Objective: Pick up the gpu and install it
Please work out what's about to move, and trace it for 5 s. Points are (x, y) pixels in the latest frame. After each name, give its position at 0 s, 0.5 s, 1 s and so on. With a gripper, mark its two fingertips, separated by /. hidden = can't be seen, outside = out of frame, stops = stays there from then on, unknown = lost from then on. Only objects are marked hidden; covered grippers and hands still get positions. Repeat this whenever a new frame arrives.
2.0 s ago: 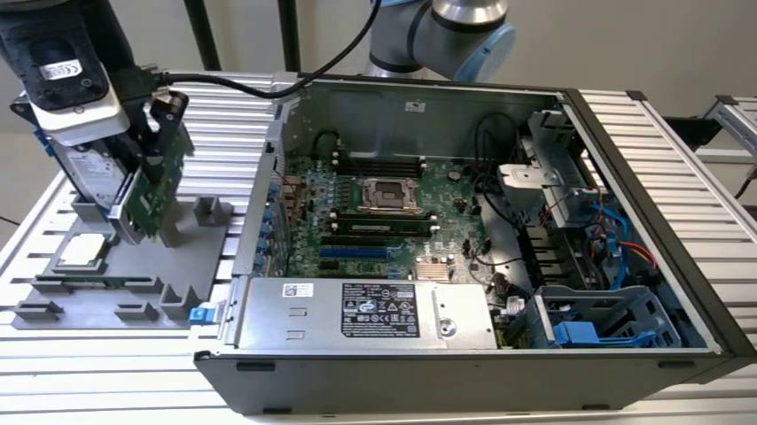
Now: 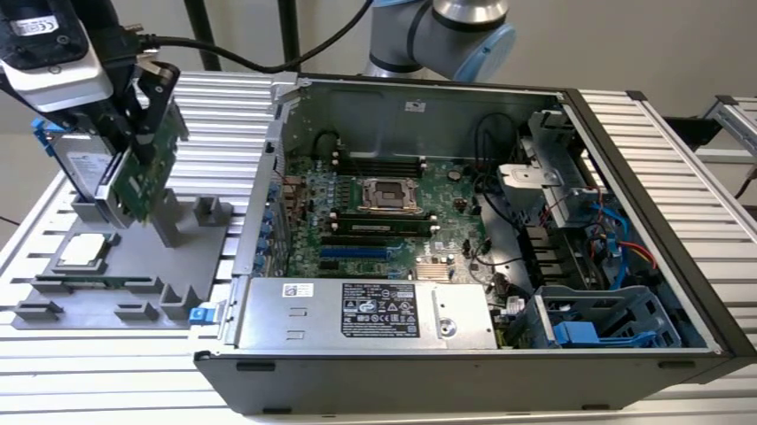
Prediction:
green graphics card: (142, 162) (139, 157) (137, 153) (134, 148) (131, 143) (128, 137) (126, 134) (123, 131) (122, 129) stops
gripper: (140, 156)/(140, 156) (137, 150)/(137, 150) (134, 144)/(134, 144) (132, 139)/(132, 139) (129, 133)/(129, 133) (126, 128)/(126, 128) (124, 123)/(124, 123) (122, 120)/(122, 120) (121, 117)/(121, 117) stops

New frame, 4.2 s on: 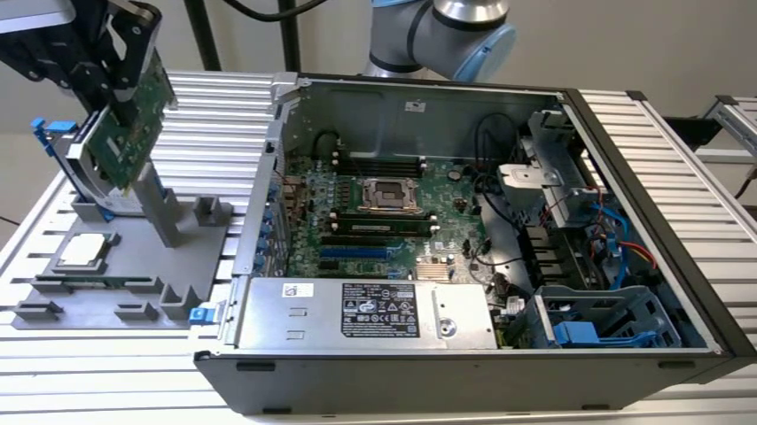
green graphics card: (122, 129) (120, 126) (119, 124) (120, 124) (122, 124) (129, 123) (135, 123) (141, 123) stops
gripper: (121, 117)/(121, 117) (119, 114)/(119, 114) (118, 112)/(118, 112) (118, 112)/(118, 112) (120, 112)/(120, 112) (127, 112)/(127, 112) (134, 111)/(134, 111) (139, 111)/(139, 111) stops

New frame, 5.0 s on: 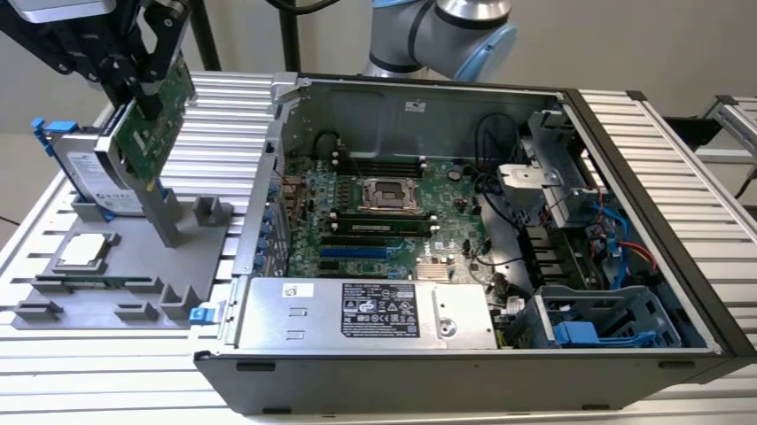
green graphics card: (145, 123) (150, 122) (153, 122) (158, 122) (161, 121) (165, 120) (170, 120) (175, 119) (182, 118) (188, 118) (194, 117)
gripper: (145, 111)/(145, 111) (149, 110)/(149, 110) (153, 110)/(153, 110) (157, 110)/(157, 110) (161, 109)/(161, 109) (166, 109)/(166, 109) (171, 108)/(171, 108) (176, 108)/(176, 108) (183, 107)/(183, 107) (189, 107)/(189, 107) (195, 107)/(195, 107)

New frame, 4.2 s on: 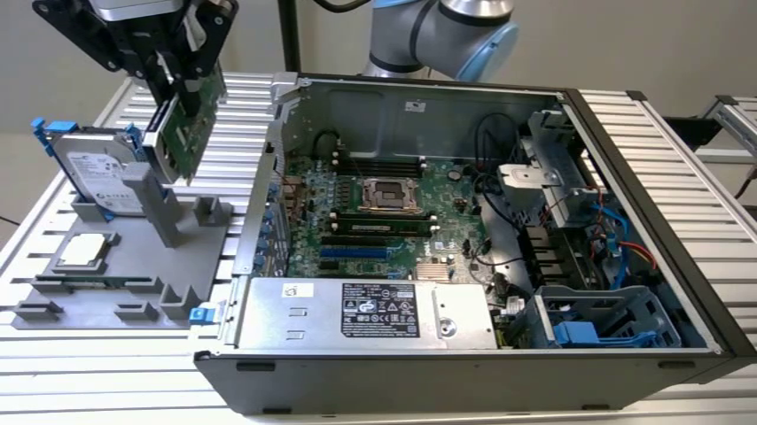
green graphics card: (184, 118) (190, 118) (196, 117) (202, 117) (208, 116) (214, 116) (220, 116) (227, 115) (233, 114) (240, 114) (247, 114)
gripper: (185, 107)/(185, 107) (191, 107)/(191, 107) (198, 107)/(198, 107) (204, 106)/(204, 106) (209, 106)/(209, 106) (215, 106)/(215, 106) (222, 106)/(222, 106) (228, 105)/(228, 105) (235, 105)/(235, 105) (242, 105)/(242, 105) (249, 105)/(249, 105)

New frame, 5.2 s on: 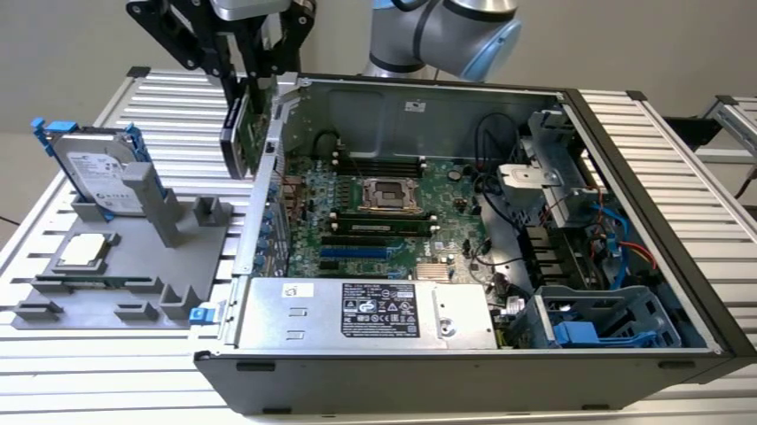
green graphics card: (250, 113) (257, 113) (264, 113) (271, 112) (279, 112) (288, 112) (298, 111) (308, 111) (317, 110) (327, 110) (337, 109)
gripper: (252, 105)/(252, 105) (259, 105)/(259, 105) (267, 104)/(267, 104) (276, 104)/(276, 104) (285, 104)/(285, 104) (294, 103)/(294, 103) (304, 103)/(304, 103) (313, 103)/(313, 103) (322, 102)/(322, 102) (332, 102)/(332, 102) (342, 102)/(342, 102)

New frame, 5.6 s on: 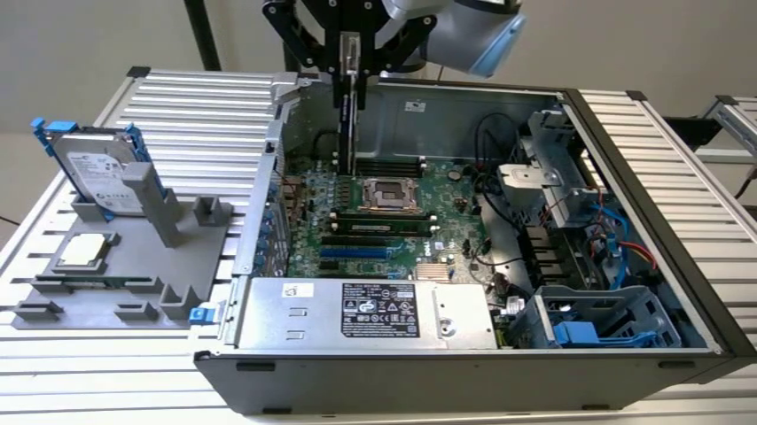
green graphics card: (349, 109) (359, 109) (370, 107) (379, 107) (388, 107) (398, 106) (407, 105) (414, 105) (420, 104) (427, 103) (433, 103)
gripper: (353, 101)/(353, 101) (362, 101)/(362, 101) (372, 101)/(372, 101) (381, 101)/(381, 101) (390, 100)/(390, 100) (399, 100)/(399, 100) (407, 100)/(407, 100) (417, 100)/(417, 100) (427, 99)/(427, 99) (434, 99)/(434, 99) (434, 99)/(434, 99)

